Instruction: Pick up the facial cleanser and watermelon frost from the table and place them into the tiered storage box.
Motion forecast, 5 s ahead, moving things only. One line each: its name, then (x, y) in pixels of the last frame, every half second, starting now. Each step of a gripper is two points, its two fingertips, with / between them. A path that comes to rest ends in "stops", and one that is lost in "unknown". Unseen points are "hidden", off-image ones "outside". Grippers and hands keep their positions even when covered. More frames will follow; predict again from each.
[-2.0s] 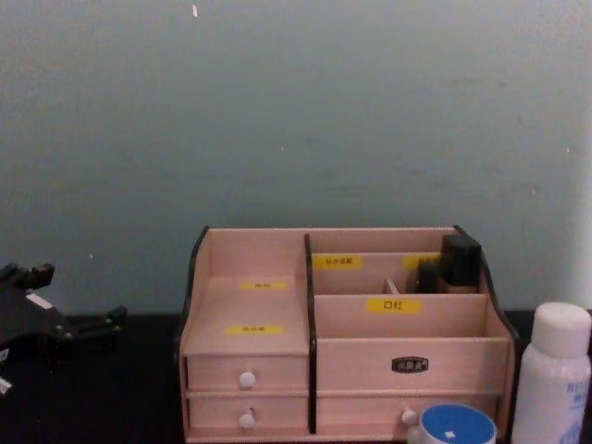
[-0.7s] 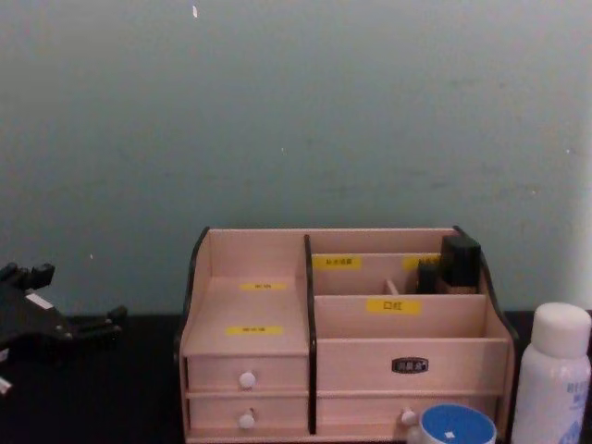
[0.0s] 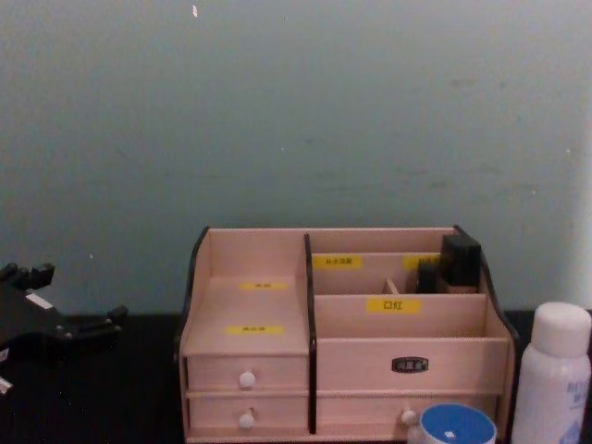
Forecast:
white spray bottle: (549, 403) (549, 403) (549, 403) (549, 403) (549, 403) (549, 403) (547, 404) (545, 404) (555, 364) (528, 276) (455, 204)
robot's right gripper: outside outside outside (548, 429)/outside (519, 406)/(582, 370) (512, 401)/(575, 366) (516, 397)/(570, 367) (524, 392)/(562, 371) (539, 360)/(575, 341) (523, 250)/(558, 240) (438, 191)/(474, 182)

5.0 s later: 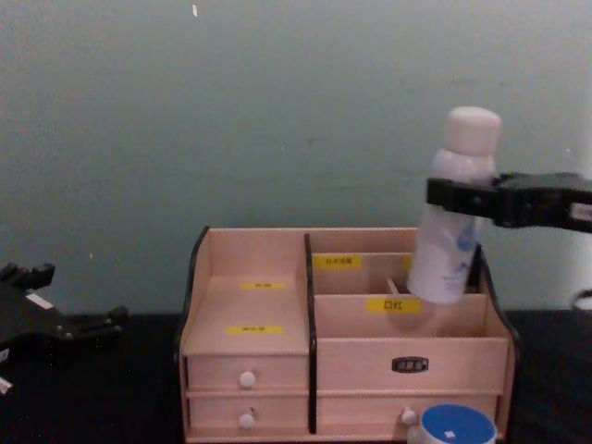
white spray bottle: (455, 204) (395, 196) (380, 203) (376, 225) (372, 247) (367, 269) stops
robot's right gripper: (438, 191)/(474, 182) (377, 182)/(411, 174) (363, 189)/(397, 183) (355, 206)/(388, 198) (348, 244)/(381, 235) (350, 256)/(383, 247) (345, 258)/(388, 246) (340, 259)/(395, 243) (370, 259)/(425, 238) (428, 306)/(483, 275) (459, 402)/(511, 356)

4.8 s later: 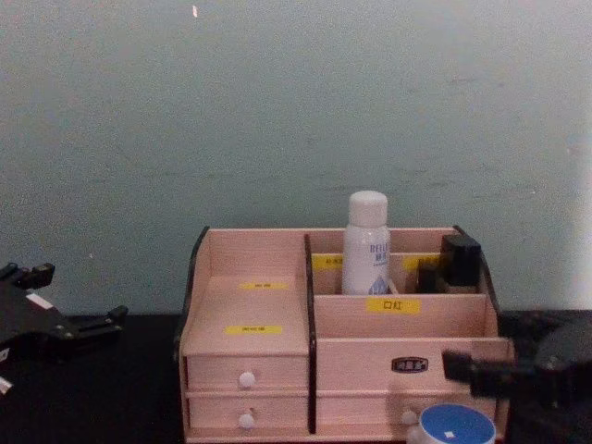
clear jar with blue lid: (450, 442) (450, 442) (450, 442) (450, 442) (450, 442) (450, 442) (450, 442) (449, 438) (416, 367) (357, 313) (298, 259)
robot's right gripper: (451, 367)/(503, 326) outside/(514, 400) outside/(501, 412) outside/(481, 403) outside/(480, 407) outside/(477, 409) outside/(472, 413) (435, 430)/(470, 393) (397, 352)/(432, 318) (331, 273)/(370, 246) (272, 238)/(313, 216)

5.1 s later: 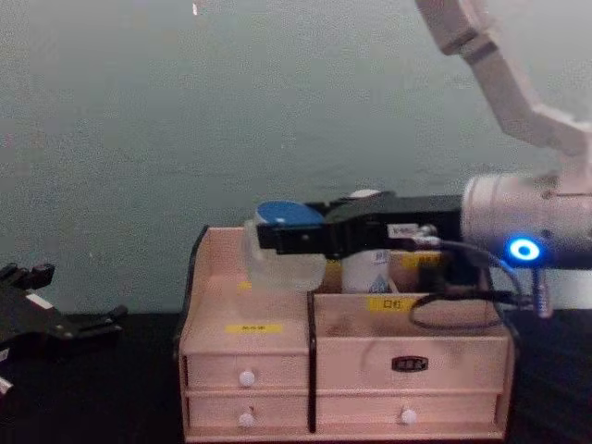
clear jar with blue lid: (286, 248) (265, 263) (265, 278) (267, 283) (267, 284) (266, 286) stops
robot's right gripper: (263, 234)/(304, 213) (245, 246)/(286, 229) (245, 266)/(286, 249) (247, 271)/(288, 254) (247, 271)/(288, 254) (239, 273)/(296, 250) (241, 260)/(298, 239) (285, 170)/(344, 159) (431, 158)/(494, 151) (529, 213)/outside (528, 263)/outside

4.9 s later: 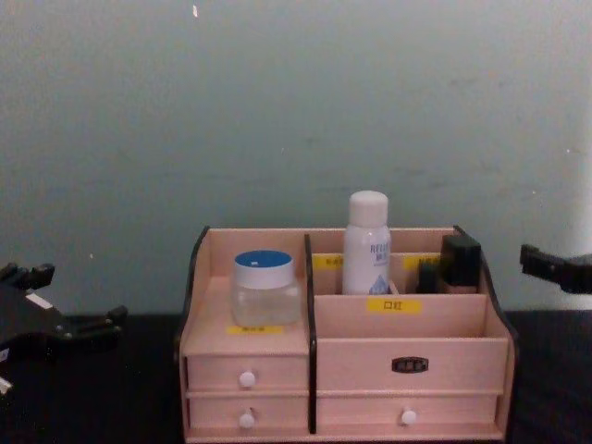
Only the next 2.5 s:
robot's right gripper: (529, 254)/outside (523, 271)/outside stops

